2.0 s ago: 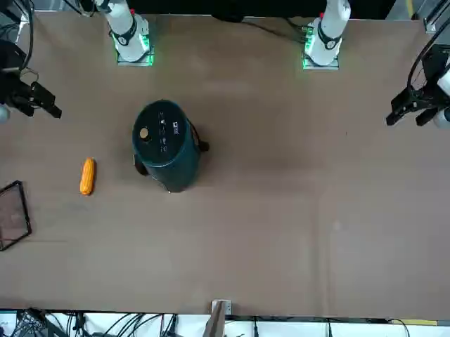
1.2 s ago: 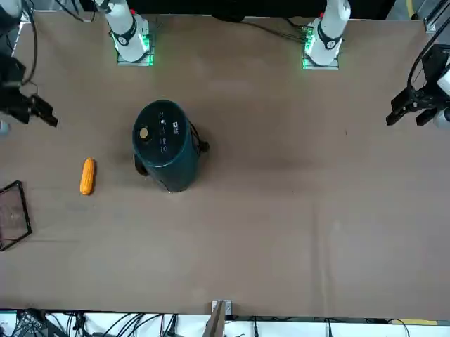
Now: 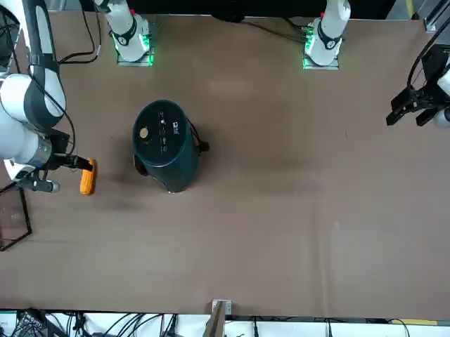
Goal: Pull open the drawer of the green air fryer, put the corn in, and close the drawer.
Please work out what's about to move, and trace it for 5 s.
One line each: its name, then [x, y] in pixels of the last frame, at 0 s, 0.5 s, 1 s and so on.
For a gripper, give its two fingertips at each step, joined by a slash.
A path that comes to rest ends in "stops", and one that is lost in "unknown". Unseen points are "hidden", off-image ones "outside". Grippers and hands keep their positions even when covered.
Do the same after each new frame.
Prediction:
left gripper: [92, 169]/[91, 165] [102, 174]/[94, 164] [107, 180]/[97, 160] [113, 181]/[108, 157] [122, 176]/[118, 152] [132, 171]/[128, 147] [139, 168]/[135, 144] [141, 168]/[138, 148] [143, 167]/[141, 158] [139, 169]/[136, 159] [134, 171]/[132, 161]

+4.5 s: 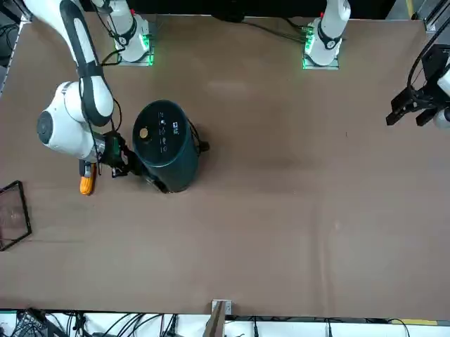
yellow corn cob: [87, 176] [87, 176] [87, 176] [87, 176] [87, 176] [87, 176] [87, 176] [87, 176] [87, 176] [84, 173] [82, 169]
green air fryer drawer: [154, 162] [150, 163] [146, 163] [142, 165] stops
left gripper: [139, 169]/[136, 159] [134, 171]/[132, 161] [130, 173]/[128, 162] [124, 175]/[122, 163] [121, 178]/[118, 161] [109, 181]/[105, 158] [91, 173]/[82, 154] [81, 172]/[80, 168] [90, 176]/[87, 170] [90, 173]/[86, 168] [89, 171]/[86, 165]

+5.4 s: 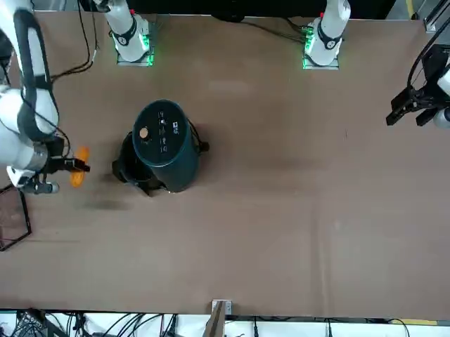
yellow corn cob: [79, 166] [102, 159] [119, 156] [126, 154] [140, 163] stops
left gripper: [89, 170]/[85, 164] [111, 161]/[108, 155] [128, 155]/[125, 150] [134, 154]/[131, 149] [136, 158]/[131, 150] [126, 159]/[122, 152] [112, 166]/[97, 157] [105, 173]/[96, 154] [109, 180]/[105, 157] [112, 182]/[109, 159] [116, 183]/[113, 161]

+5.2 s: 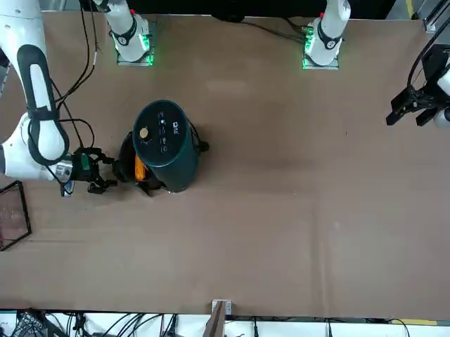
yellow corn cob: [140, 165] [140, 165] [142, 166] [143, 167] [146, 167] [148, 165] [151, 164] stops
green air fryer drawer: [140, 165] [140, 165] [142, 166] [143, 166] [145, 166] [148, 165] [150, 164] stops
left gripper: [117, 183]/[115, 161] [120, 178]/[118, 165] [122, 178]/[120, 165] [124, 177]/[123, 166] [127, 177]/[125, 165] [129, 176]/[128, 165] [132, 175]/[131, 164] stops

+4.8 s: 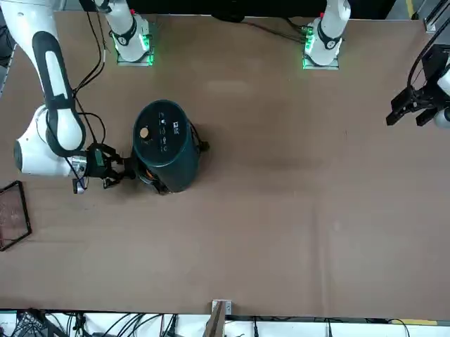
left gripper: [134, 173]/[131, 161] [136, 173]/[134, 161] [140, 173]/[138, 161] [142, 174]/[140, 158] [142, 175]/[139, 155] [132, 172]/[126, 151] [119, 167]/[110, 146] [87, 159]/[83, 145] [50, 150]/[51, 145] [39, 121]/[42, 116] [47, 99]/[49, 93]

